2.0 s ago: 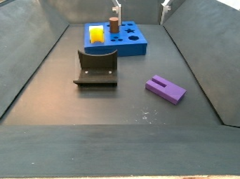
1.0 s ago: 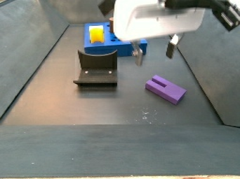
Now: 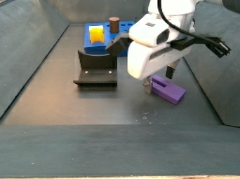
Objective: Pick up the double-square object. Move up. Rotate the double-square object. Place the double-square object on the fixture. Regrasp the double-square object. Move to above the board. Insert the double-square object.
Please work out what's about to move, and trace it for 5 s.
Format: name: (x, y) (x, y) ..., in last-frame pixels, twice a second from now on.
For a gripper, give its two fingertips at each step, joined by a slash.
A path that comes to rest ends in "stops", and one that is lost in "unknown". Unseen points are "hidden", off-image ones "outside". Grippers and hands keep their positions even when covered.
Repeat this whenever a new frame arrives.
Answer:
purple slotted double-square block: (166, 89) (166, 89) (168, 89) (170, 87) (170, 85) (170, 81) (174, 71) (174, 69) (172, 70) (169, 71) (165, 71)
gripper: (149, 90)/(167, 78) (149, 89)/(165, 77) (155, 91)/(171, 79) (159, 87)/(166, 81) (158, 86)/(165, 80) (159, 81)/(166, 75) (162, 70)/(169, 65) (160, 70)/(168, 65) (159, 68)/(171, 65) (158, 67)/(172, 66) (158, 65)/(172, 67)

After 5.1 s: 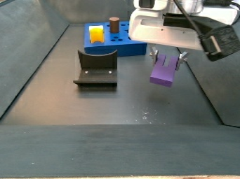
purple slotted double-square block: (165, 71) (161, 69) (159, 68) (159, 67) (159, 65) (159, 63) (161, 63) (163, 62) (165, 61) (165, 65) (163, 74)
gripper: (158, 65)/(172, 68) (159, 64)/(171, 69) (161, 63)/(170, 70) (163, 63)/(168, 70) (165, 62)/(165, 70) (167, 63)/(163, 70) (169, 64)/(161, 69) (171, 65)/(159, 68) (172, 66)/(159, 67) (171, 71)/(159, 72) (168, 80)/(156, 81)

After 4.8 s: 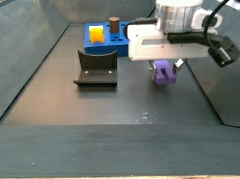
purple slotted double-square block: (164, 71) (161, 78) stops
gripper: (169, 77)/(157, 77) (174, 81)/(148, 83) (177, 72)/(149, 73) (181, 61)/(151, 62) (179, 58)/(154, 65) (175, 56)/(158, 68) (171, 55)/(163, 70) (166, 54)/(168, 71) (161, 54)/(174, 70) (157, 55)/(179, 69) (154, 57)/(182, 67)

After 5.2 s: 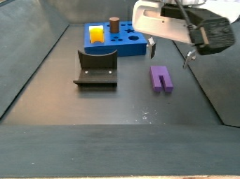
gripper: (153, 58)/(182, 66) (152, 60)/(183, 63) (152, 63)/(182, 63) (151, 73)/(179, 72) (149, 80)/(177, 80) (148, 84)/(175, 83) stops

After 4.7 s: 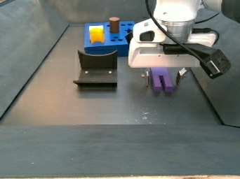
purple slotted double-square block: (161, 78) (161, 78) (162, 78) (162, 76) (165, 65) (168, 55) (172, 39) (179, 23) (161, 9) (150, 1) hidden
gripper: (148, 84)/(175, 83) (148, 84)/(175, 83) (148, 84)/(175, 83) (156, 81)/(168, 80) (158, 70)/(171, 70) (160, 59)/(174, 59) (163, 44)/(178, 44) (167, 27)/(183, 27) (148, 8)/(164, 10) outside outside

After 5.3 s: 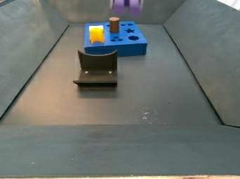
purple slotted double-square block: (127, 3) (116, 15) (109, 16) (100, 16) (97, 27) (97, 48) (96, 62) (96, 64) stops
gripper: (117, 10)/(133, 12) (107, 23)/(123, 23) (100, 23)/(116, 22) (91, 23)/(107, 22) (90, 35)/(105, 35) (91, 55)/(104, 55) (85, 70)/(108, 70) (80, 60)/(108, 60) (76, 42)/(107, 41) (75, 18)/(108, 16) (78, 7)/(109, 4)

